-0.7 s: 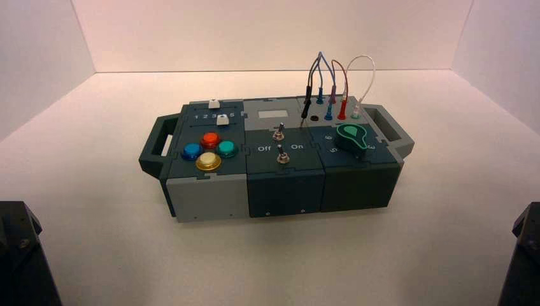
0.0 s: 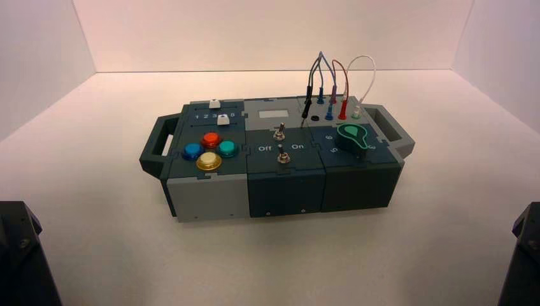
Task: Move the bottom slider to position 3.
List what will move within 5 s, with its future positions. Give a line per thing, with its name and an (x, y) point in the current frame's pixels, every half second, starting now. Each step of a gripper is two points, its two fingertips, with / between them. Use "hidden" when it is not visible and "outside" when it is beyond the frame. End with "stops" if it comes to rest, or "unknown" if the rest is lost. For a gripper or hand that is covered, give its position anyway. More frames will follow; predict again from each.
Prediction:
robot's left gripper: outside (101, 20)/(101, 20) (130, 49)/(131, 50) stops
robot's right gripper: outside outside (423, 23)/(423, 23) (339, 43)/(340, 43) (277, 85)/(277, 85) (249, 103)/(250, 103) (238, 112)/(238, 112) (231, 119)/(231, 119) stops

